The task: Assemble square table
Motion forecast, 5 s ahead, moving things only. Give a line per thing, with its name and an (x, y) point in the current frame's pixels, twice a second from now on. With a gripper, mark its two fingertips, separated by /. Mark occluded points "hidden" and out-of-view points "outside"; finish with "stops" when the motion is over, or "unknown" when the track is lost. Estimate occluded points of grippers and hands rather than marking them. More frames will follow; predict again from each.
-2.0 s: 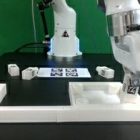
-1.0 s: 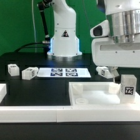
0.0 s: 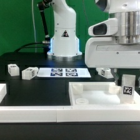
gripper: (123, 86)/(135, 86) (122, 84)/(132, 86) (128, 82)/(130, 85) (129, 82)/(128, 85) (129, 80)/(129, 87) (133, 63)/(136, 68) (133, 64)/(136, 68) (127, 59)/(138, 62) (123, 60)/outside (125, 61)/outside (123, 62)/outside

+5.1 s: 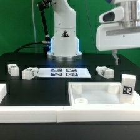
white tagged table leg: (105, 72) (105, 72) (105, 72) (105, 72) (105, 72) (105, 72) (105, 72) (104, 72) (103, 66) (101, 57) (101, 51)
gripper: (123, 64)/outside (119, 68)/(138, 66) (114, 71)/(128, 68) (110, 72)/(124, 69) (103, 71)/(117, 69) (103, 74)/(117, 72) (100, 75)/(114, 73) (104, 75)/(110, 74) (103, 75)/(110, 74) (103, 54)/(111, 54) (99, 51)/(107, 50)

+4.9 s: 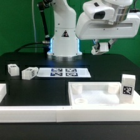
white tagged table leg: (100, 49) (100, 54) (96, 56) (86, 57) (82, 57) (82, 66) (85, 71) (77, 61) (64, 60) (67, 65) (75, 71)
gripper: (99, 49)/(107, 49) (96, 51)/(106, 51) (93, 48)/(103, 49) (72, 47)/(84, 48) (77, 48)/(89, 49) (78, 60)/(89, 60) (81, 63)/(92, 63) (73, 56)/(85, 56) (53, 46)/(66, 46) (79, 53)/(91, 52) (86, 54)/(98, 53)

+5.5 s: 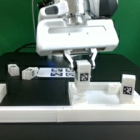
white tagged table leg: (83, 77) (83, 81) (83, 83) (83, 84) (82, 86) (82, 88) stops
gripper: (76, 70)/(88, 69) (76, 74)/(88, 73) (76, 75)/(88, 74) (76, 81)/(88, 80) (75, 82)/(87, 80) (69, 84)/(94, 81) (68, 84)/(95, 81) (74, 81)/(100, 77) (79, 82)/(105, 74) (74, 77)/(101, 71) (72, 80)/(99, 75)

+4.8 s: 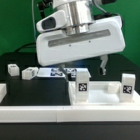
gripper: (72, 80)/(99, 75) (68, 81)/(94, 77) (69, 83)/(96, 79) (75, 82)/(87, 81) (81, 82)/(90, 82) (84, 82)/(88, 83) (77, 84)/(99, 83) (67, 85)/(94, 82) (73, 85)/(89, 83) (73, 85)/(85, 84) (74, 83)/(82, 84)

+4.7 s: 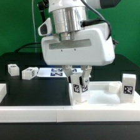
white tagged table leg: (80, 89) (84, 89) (84, 90) stops
gripper: (73, 84)/(83, 84) (75, 83)/(82, 84) (84, 82)/(85, 86) (79, 83)/(95, 87) (70, 84)/(97, 84) (77, 85)/(93, 85) (77, 84)/(88, 85) (82, 84)/(84, 87) (79, 84)/(91, 88) (74, 86)/(98, 86) (70, 87)/(97, 85)

